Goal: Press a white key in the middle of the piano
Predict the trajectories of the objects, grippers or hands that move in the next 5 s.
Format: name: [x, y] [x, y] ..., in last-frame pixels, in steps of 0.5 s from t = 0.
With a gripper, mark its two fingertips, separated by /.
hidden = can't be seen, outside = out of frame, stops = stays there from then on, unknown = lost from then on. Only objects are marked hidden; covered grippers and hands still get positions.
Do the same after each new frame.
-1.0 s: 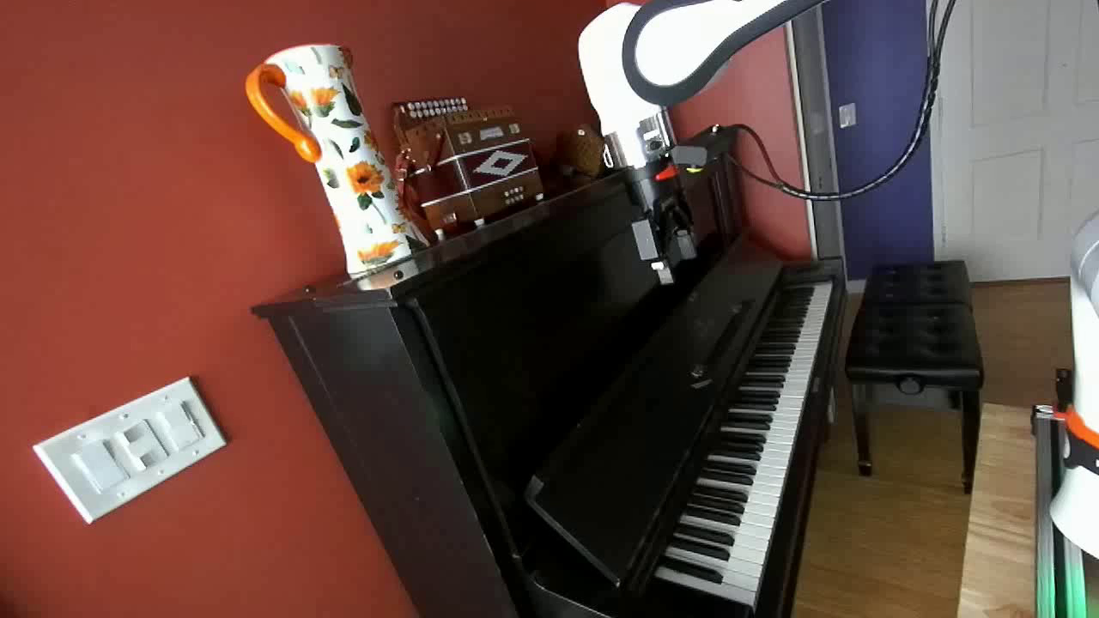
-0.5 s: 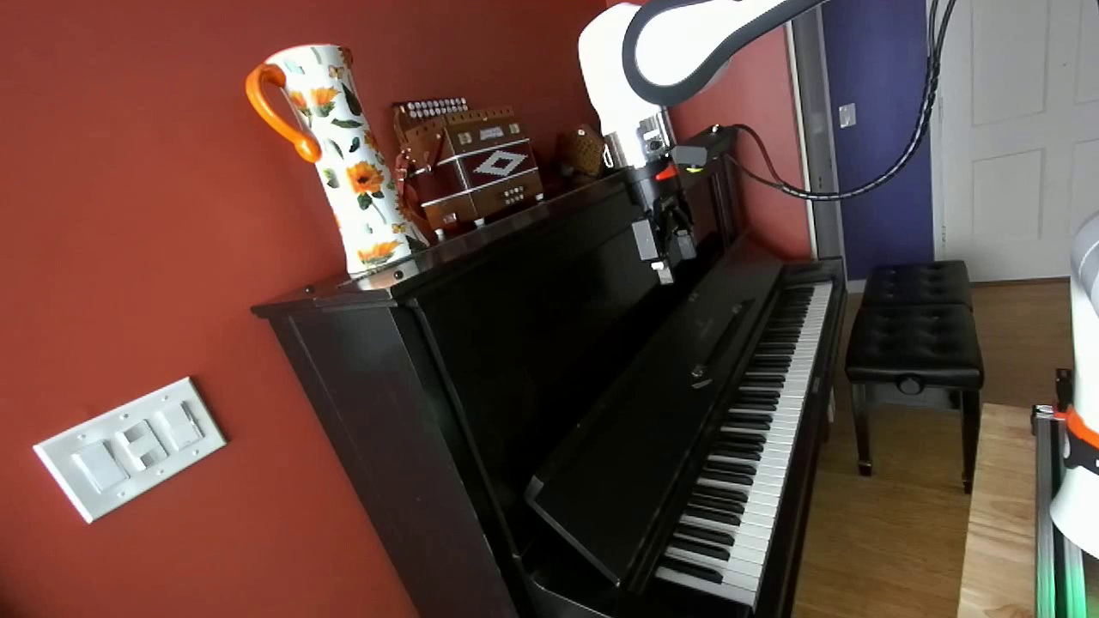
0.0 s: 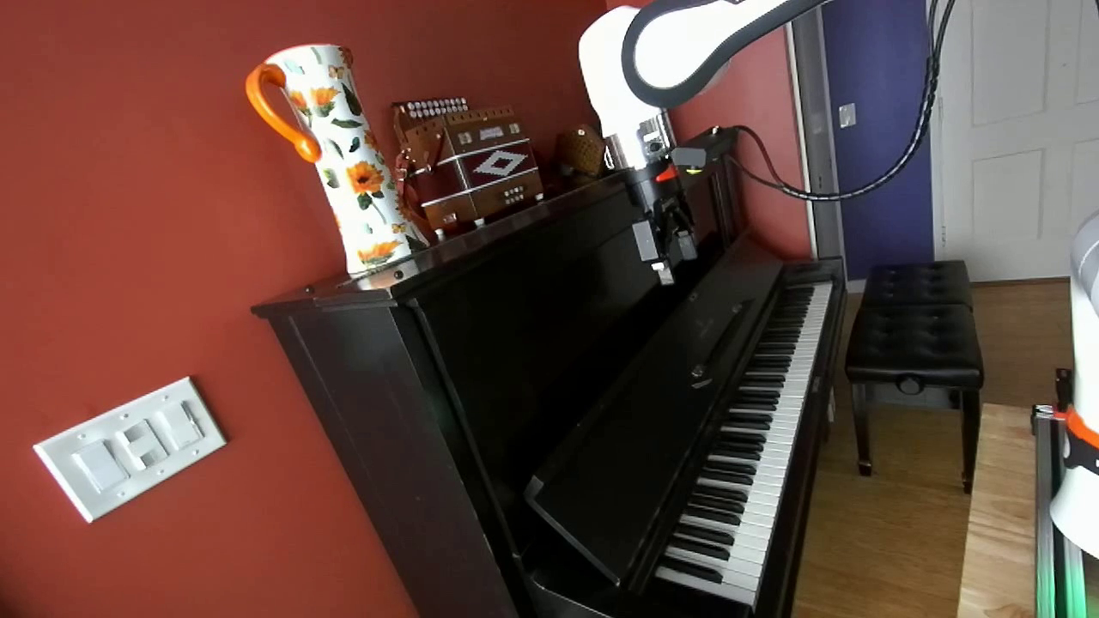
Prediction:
gripper: [691, 260]/[671, 284] [701, 296]/[681, 318] [743, 328]/[734, 347] [748, 330]/[740, 349] [764, 336]/[761, 358] [792, 370]/[793, 388] [797, 396]/[797, 402] [795, 406]/[795, 406] stops

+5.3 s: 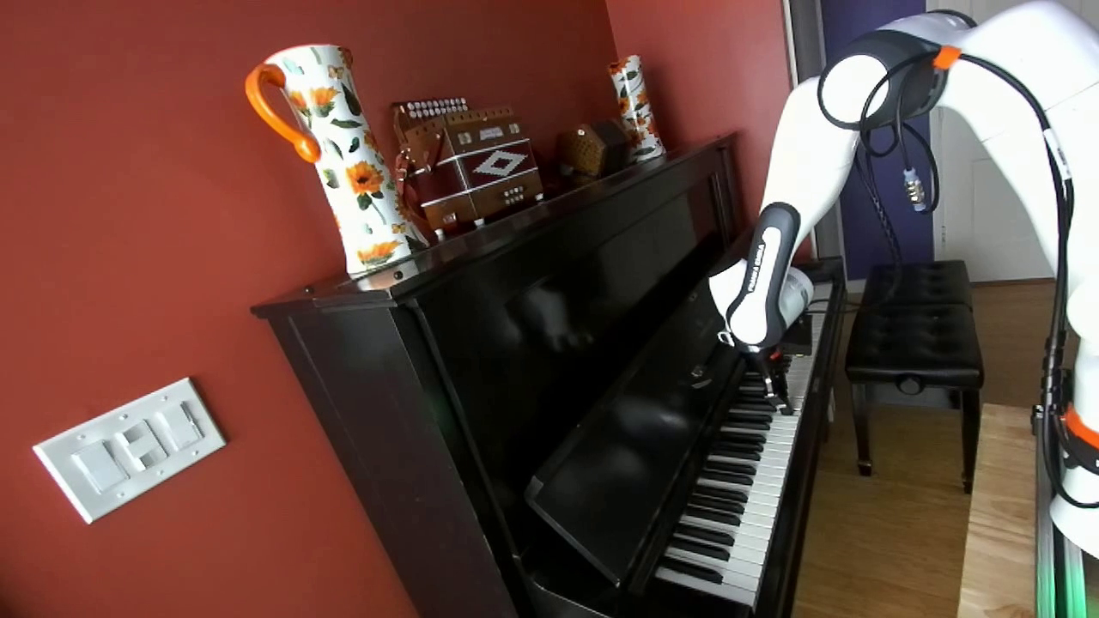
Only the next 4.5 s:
gripper: [789, 411]/[789, 412] [790, 413]/[790, 414] [790, 413]/[790, 414] [790, 413]/[790, 413] [784, 405]/[784, 405] [777, 395]/[777, 397] [775, 377]/[774, 394] [775, 361]/[774, 385] [771, 339]/[768, 363] [764, 311]/[758, 336]

